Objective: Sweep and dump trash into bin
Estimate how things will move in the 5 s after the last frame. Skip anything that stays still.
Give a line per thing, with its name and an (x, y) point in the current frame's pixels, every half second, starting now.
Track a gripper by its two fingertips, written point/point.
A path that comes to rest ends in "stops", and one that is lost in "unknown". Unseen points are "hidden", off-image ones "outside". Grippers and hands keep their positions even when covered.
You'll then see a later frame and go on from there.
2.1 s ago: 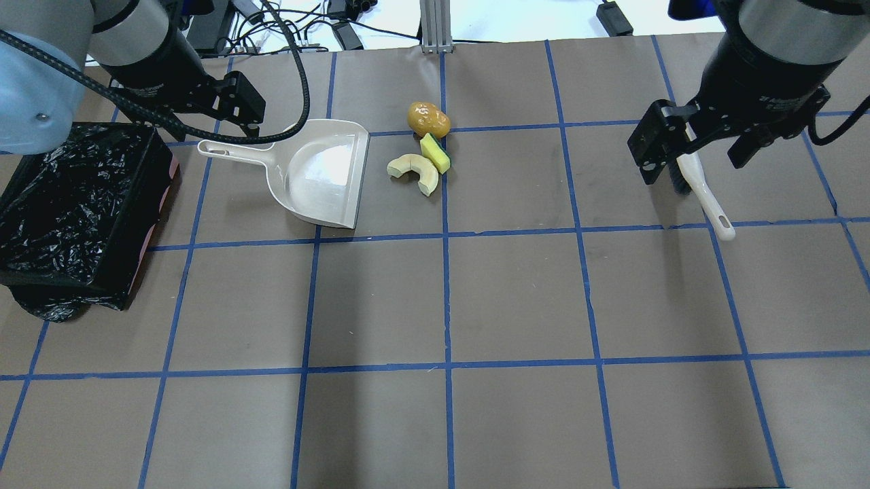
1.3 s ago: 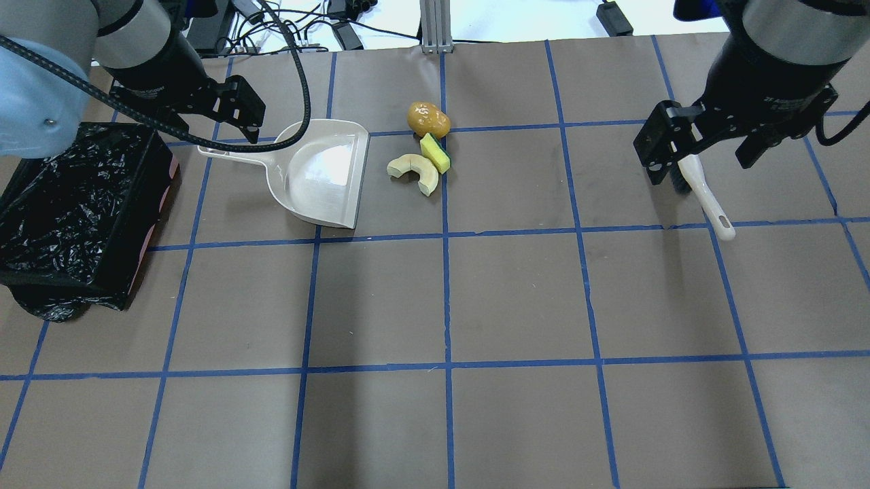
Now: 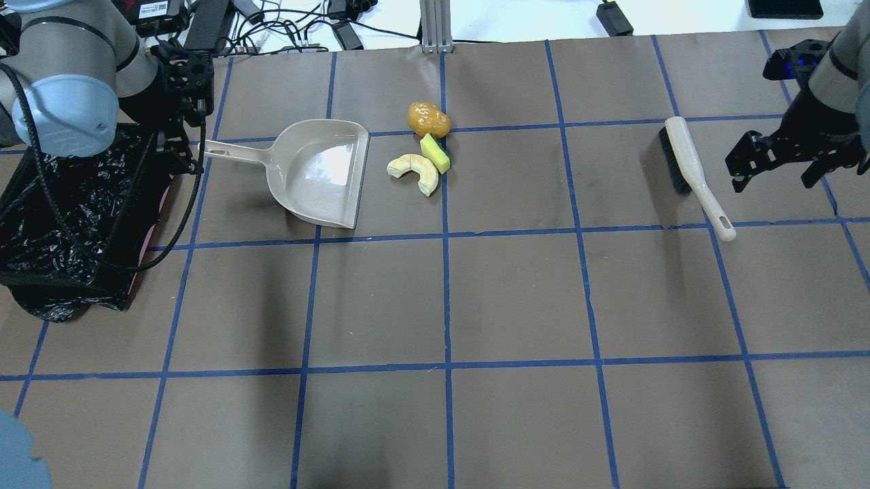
white brush with black bristles: (692, 173) (692, 173) (692, 173) (692, 173) (692, 173) (692, 173) (691, 169) (690, 162) (656, 146) (604, 130) (547, 124)
robot's left gripper: (202, 129)/(203, 172) (220, 132)/(211, 167) (220, 137)/(211, 172) (227, 145)/(220, 179) (231, 141)/(224, 175) (234, 143)/(228, 173) (235, 153)/(232, 168) stops
robot's right gripper: (738, 187)/(803, 183) (714, 207)/(772, 205) (703, 218)/(754, 216) (698, 222)/(743, 221) (697, 226)/(737, 225) (701, 224)/(733, 223) (707, 224)/(724, 223) (704, 214)/(718, 214) (676, 197)/(690, 196) (614, 179)/(628, 178) (555, 171)/(568, 170)

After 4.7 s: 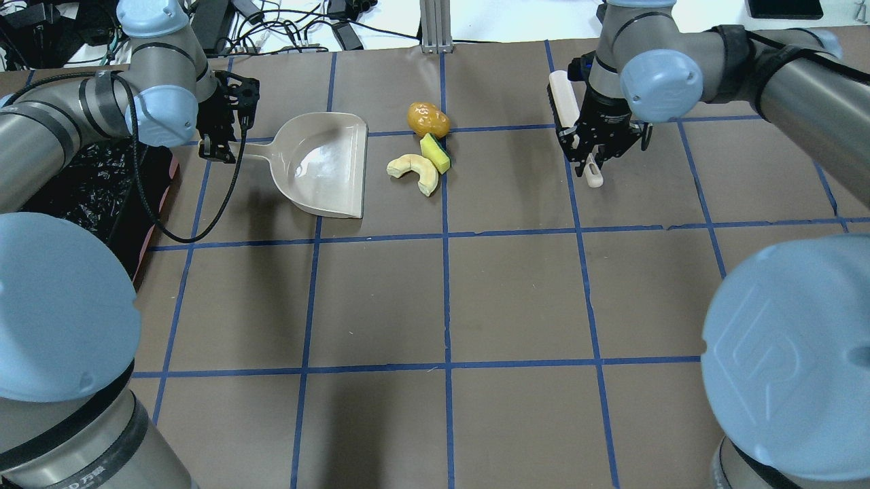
white brush with black bristles: (571, 124) (527, 124) (495, 127) (471, 134) (446, 141) (416, 147) (385, 151) (350, 156) (335, 151) (360, 129) (417, 110)
orange-brown potato: (428, 120) (428, 120) (428, 120) (423, 120) (417, 121) (397, 122) (369, 125) (333, 132) (314, 138) stops
yellow sponge piece: (435, 152) (435, 152) (435, 152) (433, 152) (428, 153) (398, 161) (366, 166) hidden hidden hidden (359, 158)
pale crescent-shaped food piece: (415, 171) (415, 171) (415, 171) (412, 172) (408, 173) (380, 182) (356, 191) (337, 194) (328, 193) stops
robot's right gripper: (582, 173)/(595, 172) (533, 174)/(546, 172) (499, 180)/(512, 179) (473, 188)/(486, 187) (445, 195)/(459, 195) (413, 202)/(426, 202) (377, 205)/(390, 207) (340, 209)/(354, 212) (309, 210)/(323, 214) (344, 178)/(359, 182) (400, 162)/(415, 166)

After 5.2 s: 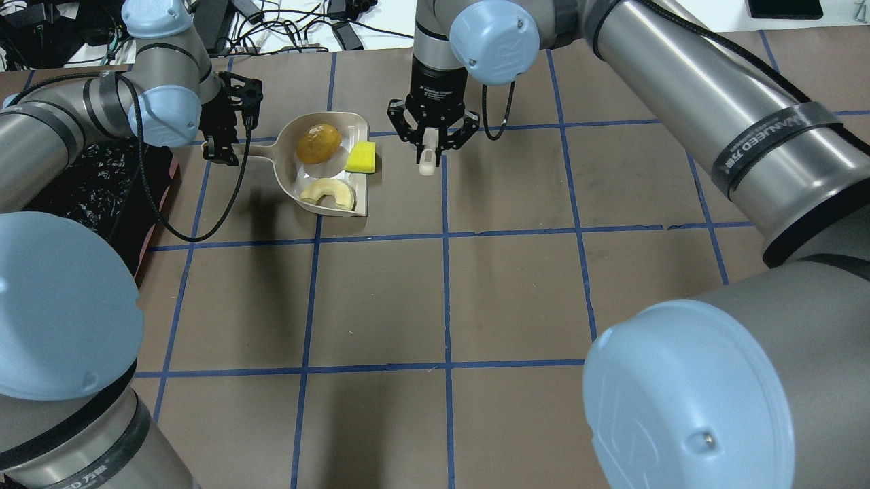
white plastic dustpan: (306, 162) (302, 158) (277, 148) (234, 143) (167, 150) (83, 171) (18, 197) (12, 217) stops
white brush with black bristles: (434, 107) (467, 109) (484, 106) (530, 103) (600, 110) (658, 131) (693, 148) (690, 156) (689, 161) stops
orange-brown potato: (318, 144) (311, 139) (283, 127) (239, 121) (166, 129) (72, 151) (1, 175) hidden hidden hidden (12, 175)
yellow sponge piece: (360, 158) (357, 153) (333, 139) (290, 131) (216, 138) (119, 157) (38, 182) (13, 202) (1, 211) (5, 209) (12, 213)
pale crescent-shaped food piece: (328, 193) (323, 188) (301, 178) (262, 172) (197, 178) (112, 195) (39, 220) (15, 235) (3, 245) (3, 249) (1, 257)
robot's left gripper: (239, 152)/(237, 165) (234, 151)/(233, 164) (209, 148)/(208, 162) (164, 145)/(163, 160) (76, 162)/(76, 177) outside outside outside outside outside outside
robot's right gripper: (421, 160)/(436, 163) (464, 162)/(479, 164) (459, 167)/(474, 167) (522, 152)/(537, 152) (615, 159)/(631, 159) (688, 184)/(703, 184) (704, 201)/(718, 200) (701, 209)/(715, 208) (704, 211)/(719, 211) (703, 212)/(719, 211) (692, 208)/(733, 206)

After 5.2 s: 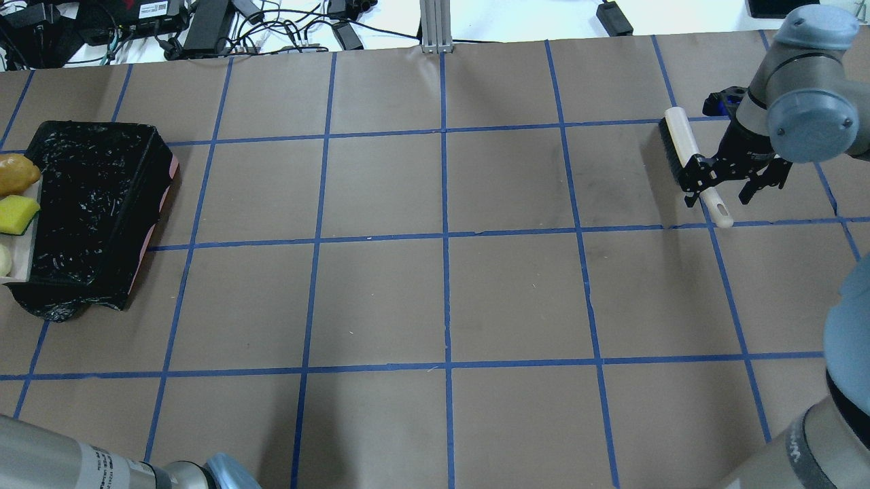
white plastic dustpan: (8, 220) (11, 235) (11, 234) (10, 227) (10, 219) (9, 211) (9, 202) (12, 192) (15, 186) (45, 162) (89, 129)
orange-brown potato: (12, 175) (18, 190) (20, 189) (20, 186) (18, 183) (31, 183) (84, 185) (122, 178) (122, 178) hidden hidden
yellow sponge piece: (15, 215) (15, 232) (14, 233) (13, 229) (12, 224) (11, 220) (31, 228) (62, 246) (58, 250) stops
pale crescent-shaped food piece: (0, 259) hidden hidden hidden hidden hidden hidden (95, 256) stops
robot's right gripper: (690, 204)/(740, 201) (704, 187)/(759, 183) (733, 167)/(798, 161) (688, 157)/(755, 143) (638, 157)/(702, 143) (635, 162)/(700, 150) (618, 166)/(685, 157) (639, 174)/(709, 160) (647, 176)/(719, 161) (625, 171)/(695, 160) (623, 170)/(692, 160)

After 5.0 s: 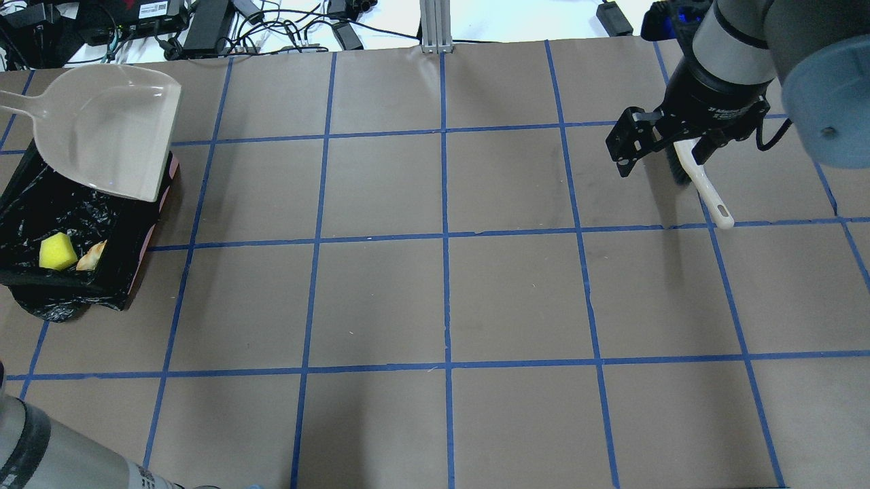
white plastic dustpan: (91, 128) (197, 128) (256, 145) (289, 158) (298, 161) (300, 164) stops
robot's left gripper: outside (125, 107)/(120, 123) (187, 131)/(182, 145) (220, 142)/(215, 155) (228, 148)/(225, 161) (230, 150)/(226, 164) (217, 121)/(211, 152) (207, 101)/(213, 135) (203, 99)/(238, 127) (193, 125)/(252, 131) (181, 135)/(249, 131)

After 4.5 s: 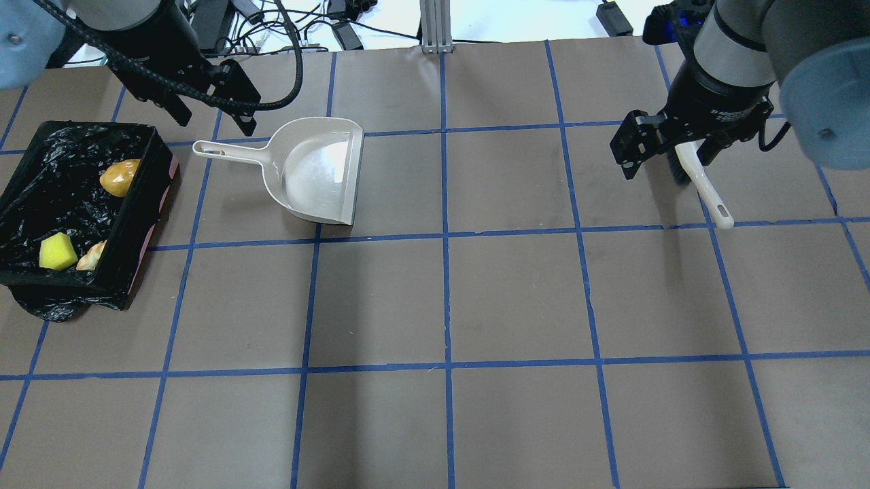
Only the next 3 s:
robot's left gripper: (194, 123)/(252, 131) (182, 135)/(250, 131) (165, 141)/(234, 140) (160, 146)/(230, 146) stops

